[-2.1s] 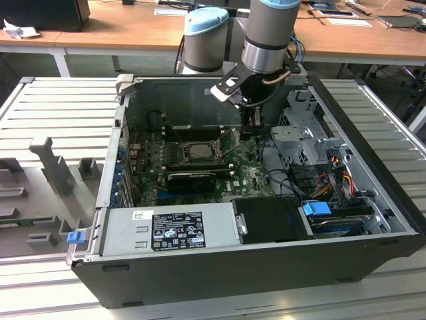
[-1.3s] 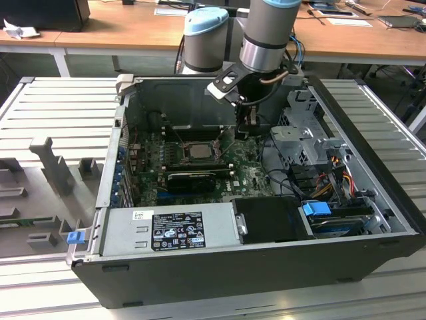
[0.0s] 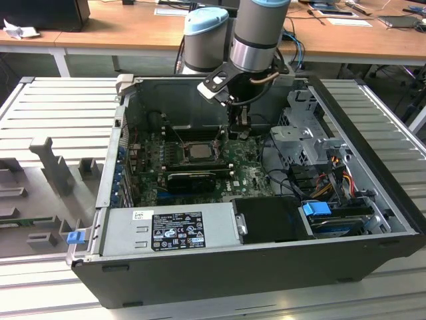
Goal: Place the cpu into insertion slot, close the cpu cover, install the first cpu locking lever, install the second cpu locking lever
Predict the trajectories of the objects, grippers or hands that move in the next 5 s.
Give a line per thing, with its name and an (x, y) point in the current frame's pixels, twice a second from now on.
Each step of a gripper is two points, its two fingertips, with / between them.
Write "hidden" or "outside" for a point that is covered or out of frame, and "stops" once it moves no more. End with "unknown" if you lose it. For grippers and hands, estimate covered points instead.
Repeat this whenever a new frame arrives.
metal CPU socket cover: (221, 139) (218, 138) (215, 139) (211, 142) (208, 145) (205, 148) (201, 151) stops
gripper: (231, 139)/(231, 139) (229, 139)/(229, 139) (220, 140)/(220, 140) (214, 143)/(214, 143) (212, 145)/(211, 145) (205, 145)/(205, 145) (202, 146)/(202, 145) (200, 145)/(200, 145) (200, 144)/(200, 144) (200, 143)/(200, 143) (201, 140)/(201, 140)

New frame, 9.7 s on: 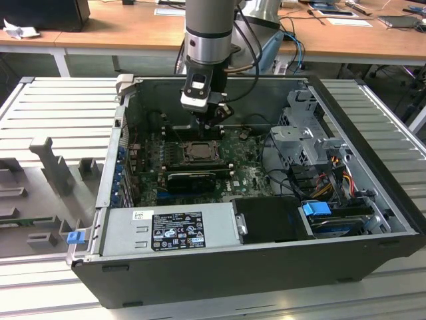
gripper: (205, 136)/(205, 136) (205, 136)/(204, 136) (205, 136)/(204, 136) (205, 136)/(204, 136) (205, 136)/(204, 136) (204, 136)/(204, 135) (204, 136)/(204, 135) (204, 136)/(204, 136) (204, 136)/(203, 136) (196, 135)/(195, 135) (189, 136)/(189, 136)

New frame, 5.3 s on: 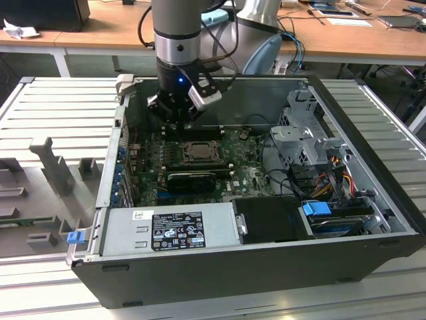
thin metal CPU locking lever: (178, 136) (178, 136) (178, 136) (178, 136) (179, 135) (182, 134) (187, 133) (193, 135) (197, 136) stops
gripper: (181, 136)/(181, 136) (171, 136)/(171, 136) (166, 135)/(165, 135) (165, 131)/(165, 131) (167, 128)/(166, 128) (176, 128)/(176, 128) (186, 127)/(185, 127) (190, 127)/(190, 127) (192, 130)/(192, 130) (195, 132)/(194, 132) (198, 134)/(198, 134)

